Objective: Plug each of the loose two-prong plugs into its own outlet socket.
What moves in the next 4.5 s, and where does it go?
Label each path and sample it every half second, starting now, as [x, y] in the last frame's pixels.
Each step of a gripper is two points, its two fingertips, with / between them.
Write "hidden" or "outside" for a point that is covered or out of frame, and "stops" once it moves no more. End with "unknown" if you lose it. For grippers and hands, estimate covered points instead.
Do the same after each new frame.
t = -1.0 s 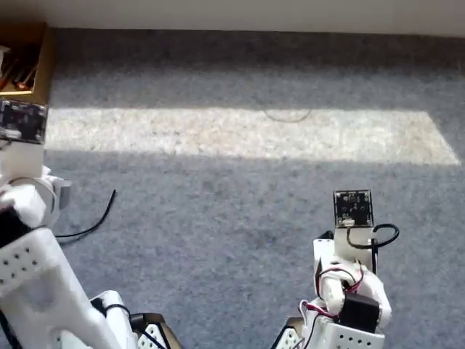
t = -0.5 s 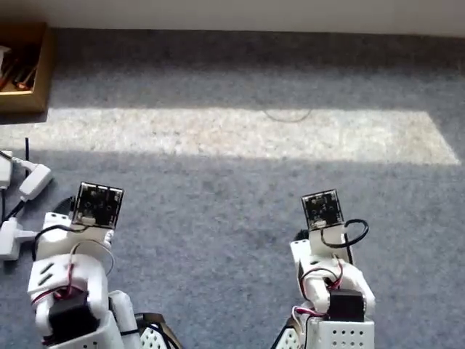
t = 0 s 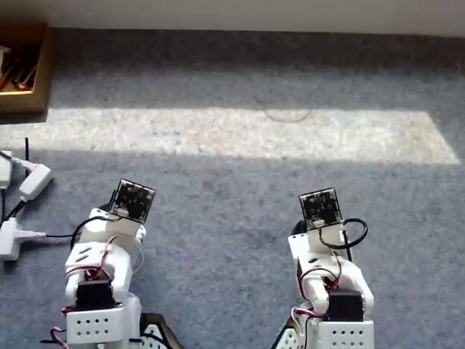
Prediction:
left gripper: [115, 199]/[122, 202] [138, 233]/[146, 235] [135, 249]/[143, 252] stops
right gripper: [307, 220]/[316, 219] [318, 231]/[326, 232] [315, 245]/[324, 245] stops

